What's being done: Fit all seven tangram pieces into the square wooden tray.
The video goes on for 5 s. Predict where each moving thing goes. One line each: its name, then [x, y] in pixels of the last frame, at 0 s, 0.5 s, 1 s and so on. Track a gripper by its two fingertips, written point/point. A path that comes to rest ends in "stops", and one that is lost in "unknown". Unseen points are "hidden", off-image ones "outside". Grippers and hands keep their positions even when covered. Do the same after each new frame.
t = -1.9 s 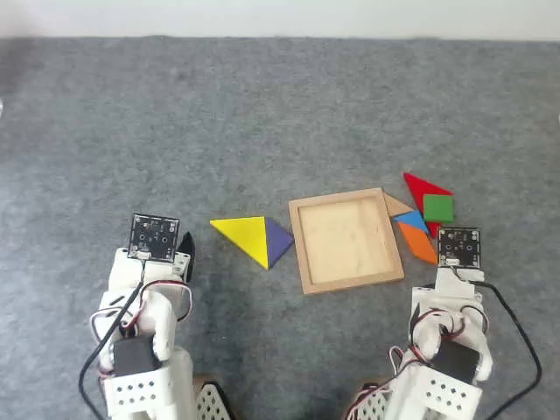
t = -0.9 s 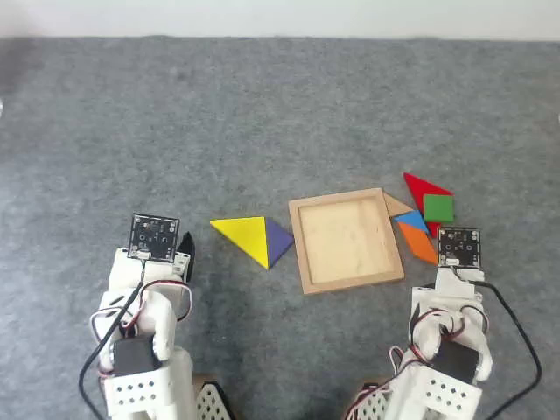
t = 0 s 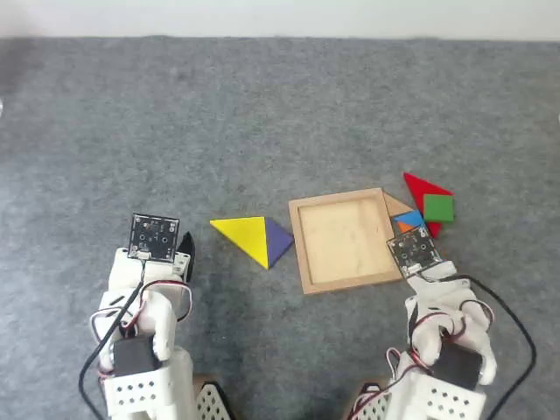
large red triangle: [431, 201] hidden hidden hidden hidden [441, 227] [439, 224] [445, 210] [448, 201] stops
green square: [438, 208] hidden [438, 208] [444, 213] [452, 219] [447, 234] [447, 234] [459, 221] [466, 213] hidden [470, 232]
right gripper: [420, 257]/[428, 254] [430, 207]/[437, 205] [433, 191]/[441, 187] [436, 194]/[444, 190] [438, 201]/[446, 197] [475, 203]/[482, 199] [447, 247]/[455, 241] [475, 221]/[483, 217] [474, 204]/[483, 201] [451, 202]/[459, 198] [460, 205]/[468, 200]

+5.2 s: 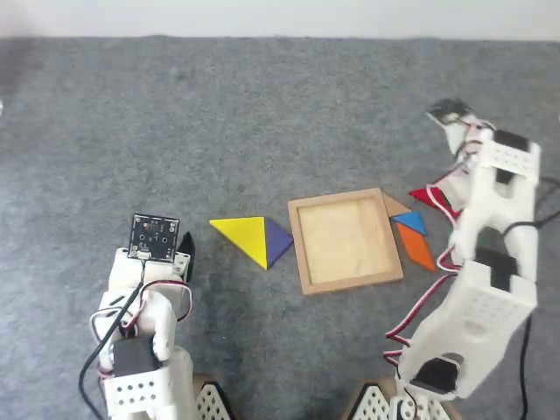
large red triangle: [448, 201] [448, 201] [448, 201] [447, 199] [442, 195] [431, 190] [425, 184] [424, 181] [422, 177] [420, 179] [417, 180]
right gripper: [463, 207]/[472, 201] [443, 206]/[467, 184] [438, 219]/[470, 186] [448, 216]/[476, 186] [457, 209]/[475, 186] [446, 205]/[458, 182] [435, 199]/[444, 175] [433, 195]/[443, 172] [429, 190]/[439, 168] [427, 192]/[436, 169] [424, 194]/[434, 170]

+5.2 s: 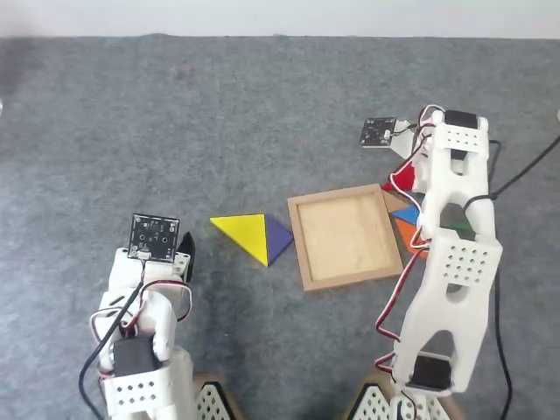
large red triangle: [417, 181] [413, 176] [412, 174] [412, 174] [413, 180] [413, 183] [413, 178] [374, 188] [334, 207] [329, 237] [328, 239]
right gripper: [423, 194]/[433, 171] [416, 189]/[423, 160] [415, 188]/[421, 158] [416, 190]/[421, 160] [416, 194]/[421, 162] [417, 196]/[421, 164] [416, 190]/[421, 160] [374, 203]/[384, 174] [329, 225]/[349, 196] [317, 256]/[358, 223] [315, 259]/[360, 222]

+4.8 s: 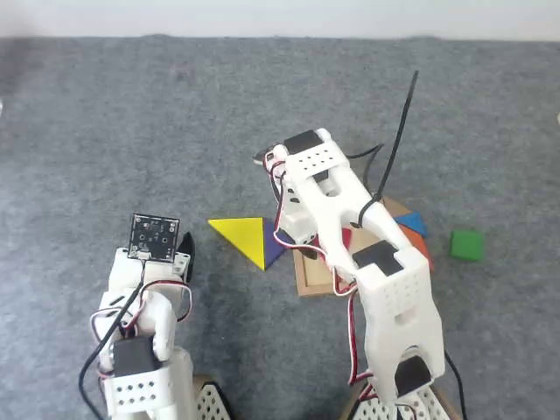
large red triangle: [326, 240] [333, 239] [319, 242] [319, 242] [319, 242] [309, 243] stops
large yellow triangle: [245, 236] [245, 236] [240, 236] [240, 236] [240, 236] [238, 236] [237, 236] [237, 236] hidden hidden [230, 226]
left gripper: [179, 234]/[188, 232] [179, 234]/[188, 232] [179, 234]/[188, 232] [179, 234]/[188, 232] [179, 234]/[188, 232] [179, 234]/[188, 232] [179, 234]/[188, 232] [179, 234]/[188, 232] [184, 255]/[193, 253] [181, 264]/[189, 263] [169, 255]/[178, 255]
right gripper: [312, 259]/[357, 221] [321, 258]/[366, 223] [293, 260]/[337, 217] [307, 235]/[346, 199] [342, 251]/[387, 229] [319, 265]/[357, 236] [302, 263]/[337, 229] [260, 263]/[288, 225] [248, 257]/[274, 219] [248, 252]/[273, 214] [254, 247]/[280, 208]

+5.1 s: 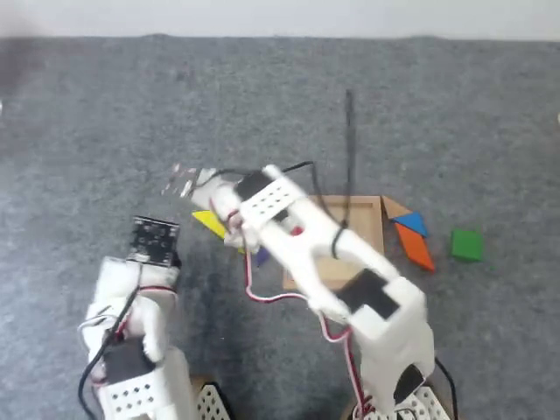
large yellow triangle: [230, 226] [230, 226] [230, 226] [232, 225] [234, 224] [235, 237] [214, 253] [208, 255] stops
purple triangle: [265, 240] [265, 240] [265, 240] [265, 240] [265, 240] [266, 252] [263, 264] stops
left gripper: [167, 254]/[176, 253] [135, 220]/[144, 218] [168, 206]/[210, 203] [198, 224]/[234, 232] [219, 212]/[257, 219] [224, 217]/[261, 226] [178, 218]/[214, 221] outside outside outside outside
right gripper: [255, 246]/[281, 207] [322, 183]/[361, 140] [410, 261]/[454, 225] [411, 275]/[454, 240] [409, 278]/[452, 242] [409, 278]/[452, 242] [409, 278]/[452, 242] [343, 277]/[372, 219] [259, 275]/[272, 191] [221, 275]/[235, 182] [212, 278]/[241, 187]

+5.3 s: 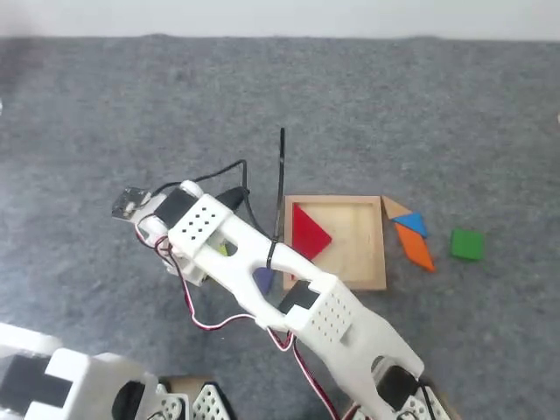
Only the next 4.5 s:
right gripper: [207, 279]/[245, 190] [205, 278]/[236, 207] [203, 277]/[228, 224] [204, 275]/[226, 235] [210, 273]/[235, 239] [208, 278]/[228, 238] [207, 283]/[222, 238] [208, 284]/[223, 242] [210, 285]/[225, 245] [212, 285]/[226, 249]

